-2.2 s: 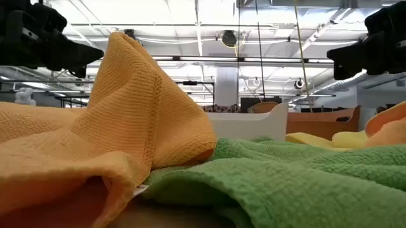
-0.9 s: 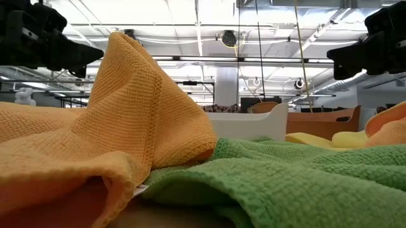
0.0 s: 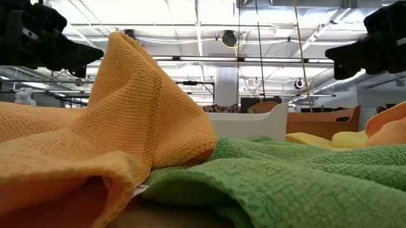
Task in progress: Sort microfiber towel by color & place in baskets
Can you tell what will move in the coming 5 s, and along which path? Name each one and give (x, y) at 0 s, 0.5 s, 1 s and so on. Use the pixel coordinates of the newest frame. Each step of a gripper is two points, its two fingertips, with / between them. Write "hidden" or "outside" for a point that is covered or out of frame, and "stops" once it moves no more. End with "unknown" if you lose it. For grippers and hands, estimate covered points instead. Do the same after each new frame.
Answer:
robot's left gripper: (102, 54)/(101, 54) (102, 54)/(100, 54) (102, 54)/(100, 54) (102, 54)/(100, 53) (102, 54)/(100, 54) (102, 55)/(101, 54) (103, 56)/(101, 55) (103, 57)/(102, 56) (104, 61)/(103, 60) (105, 72)/(104, 71) (105, 77)/(104, 76)
robot's right gripper: (325, 54)/(325, 54) (324, 56)/(324, 56) (324, 51)/(324, 51) (329, 6)/(329, 6) outside outside (289, 8)/(289, 8) (321, 55)/(321, 55) (350, 78)/(348, 81) (364, 122)/(368, 120) (358, 169)/(371, 163)

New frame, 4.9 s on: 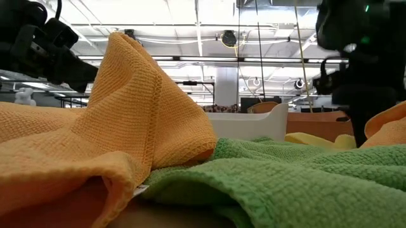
yellow towel: (329, 142) (325, 141) (313, 108) (298, 68) (276, 32) (230, 22) (207, 22) (199, 22) (192, 23) (201, 28) (205, 30)
robot's left gripper: (105, 77)/(104, 76) (105, 78)/(104, 77) (105, 78)/(104, 78) (109, 68)/(109, 67) (114, 10)/(113, 9) outside outside outside outside outside outside
robot's right gripper: (362, 157)/(374, 150) (353, 164)/(356, 163) (337, 133)/(338, 133) (298, 37)/(298, 38) outside outside outside outside outside outside outside

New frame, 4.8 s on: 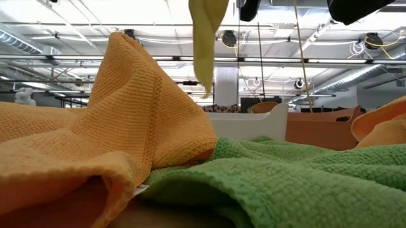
yellow towel: (207, 30) (201, 30) (178, 25) (169, 20) (176, 19) (187, 36) (189, 40) (187, 43) (202, 48) (232, 33) (240, 26)
robot's left gripper: outside outside outside outside outside (199, 15)/(199, 13) (200, 16)/(200, 15) (198, 22)/(197, 13) (159, 30)/(160, 22) (146, 48)/(145, 43) (143, 57)/(142, 53)
robot's right gripper: outside outside outside outside outside outside (197, 19)/(204, 15) (199, 29)/(200, 29) (213, 37)/(213, 37) (247, 21)/(248, 21) (254, 11)/(255, 11)

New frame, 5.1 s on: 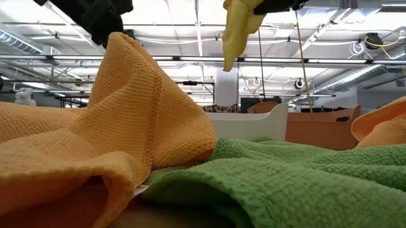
yellow towel: (240, 25) (261, 54) (278, 81) (281, 101) (283, 117) (292, 115) (292, 127) hidden hidden hidden hidden
robot's left gripper: (142, 60)/(141, 56) (142, 61)/(141, 57) (142, 61)/(141, 57) (140, 65)/(139, 60) (140, 74)/(138, 70) (139, 75)/(137, 69) (136, 71)/(132, 62) (124, 80)/(117, 72) (100, 101)/(94, 99) (80, 126)/(74, 126) (73, 148)/(64, 151)
robot's right gripper: (255, 12)/(255, 12) (271, 42)/(271, 42) (285, 71)/(285, 71) (279, 107)/(280, 107) (278, 118)/(282, 117) (282, 104)/(290, 104) (279, 99)/(288, 99) (274, 76)/(280, 78) (277, 79)/(283, 83) (281, 73)/(285, 79) (273, 51)/(277, 60)

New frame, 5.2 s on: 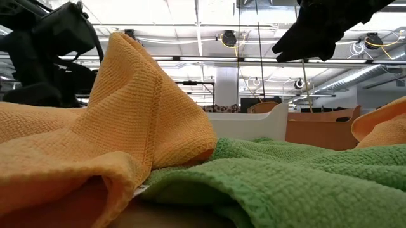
yellow towel with tag: hidden hidden (91, 101) (117, 78) (164, 42) (168, 36) (173, 30) (178, 25) (190, 21) (223, 24) (272, 44)
robot's left gripper: (74, 154)/(66, 157) (93, 121)/(93, 121) (120, 71)/(120, 71) (143, 31)/(142, 30) outside outside outside outside (130, 3)/outside (135, 9)/outside (149, 26)/(148, 23)
robot's right gripper: (273, 51)/(277, 60) (274, 54)/(278, 62) (264, 76)/(268, 81) (217, 25)/(223, 37) (158, 1)/(187, 15) (140, 4)/(173, 13) (161, 1)/(163, 2) outside outside outside (273, 33)/(273, 33)

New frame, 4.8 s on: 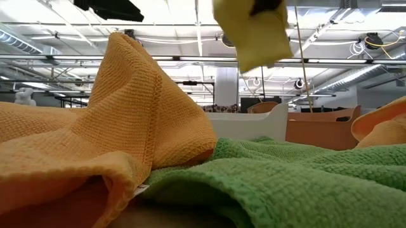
yellow towel with tag: (255, 29) (297, 66) (305, 101) (301, 113) (303, 118) (303, 118) hidden (296, 127) stops
robot's left gripper: (143, 17)/(139, 13) (159, 29)/(160, 27) (165, 30)/(166, 27) (170, 38)/(170, 35) (168, 41)/(168, 37) (168, 41)/(168, 37) (168, 41)/(167, 38) (167, 43)/(166, 40) (171, 49)/(174, 48) (203, 67)/(207, 66) (208, 89)/(213, 90)
robot's right gripper: (252, 13)/(252, 13) (290, 54)/(290, 54) (297, 98)/(297, 97) (291, 112)/(293, 110) (299, 106)/(305, 105) (286, 104)/(291, 106) (288, 134)/(288, 134) (281, 128)/(281, 128) (287, 101)/(287, 101) (270, 63)/(270, 63) (276, 82)/(276, 82)

